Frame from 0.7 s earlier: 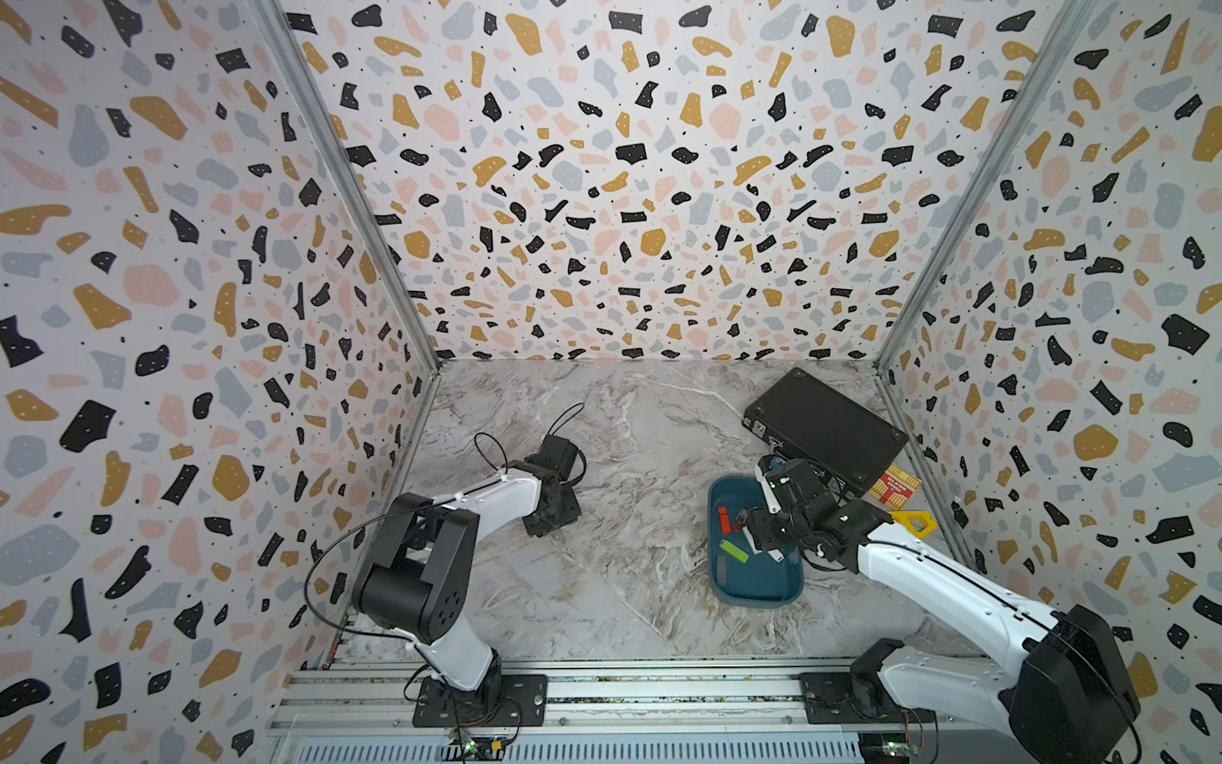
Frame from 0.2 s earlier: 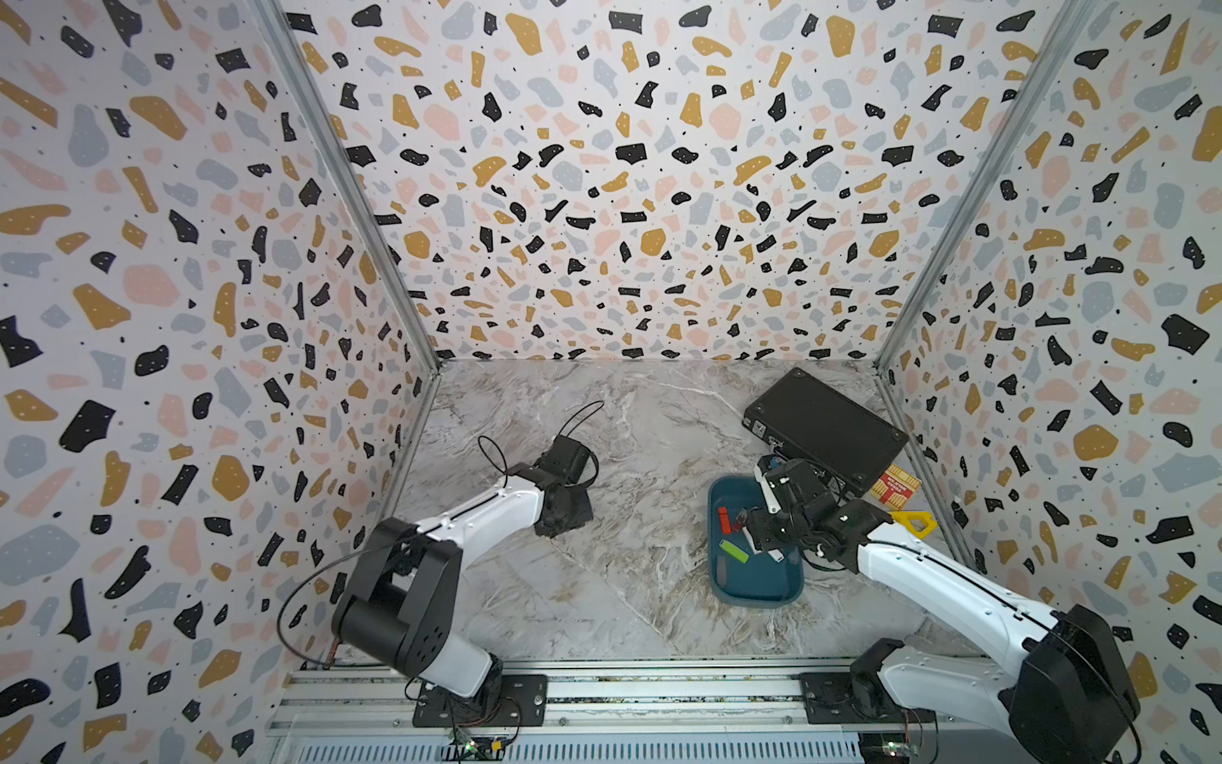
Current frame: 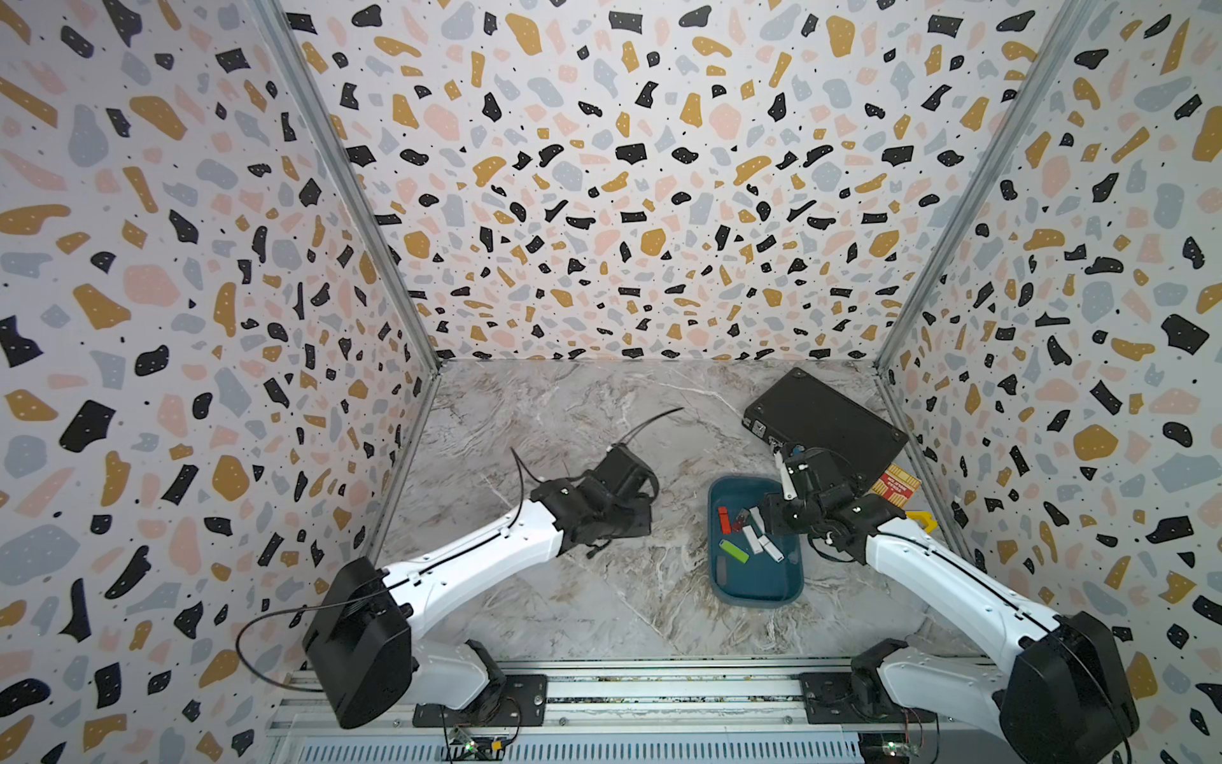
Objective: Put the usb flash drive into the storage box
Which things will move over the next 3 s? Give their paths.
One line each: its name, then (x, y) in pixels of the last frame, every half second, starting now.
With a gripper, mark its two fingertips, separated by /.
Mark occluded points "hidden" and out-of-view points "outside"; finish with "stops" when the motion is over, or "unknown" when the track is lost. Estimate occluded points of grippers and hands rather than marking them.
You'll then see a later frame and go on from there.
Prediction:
left gripper: (632, 535)/(642, 527) (750, 550)/(762, 541) (760, 552)/(775, 546) (731, 525)/(743, 516) (524, 517)/(572, 513) (480, 505)/(534, 501) (478, 492)/(539, 488)
right gripper: (775, 527)/(769, 512) (813, 504)/(812, 491) (815, 506)/(813, 493) (812, 506)/(810, 493) (813, 490)/(860, 490) (815, 498)/(866, 500) (811, 485)/(871, 487)

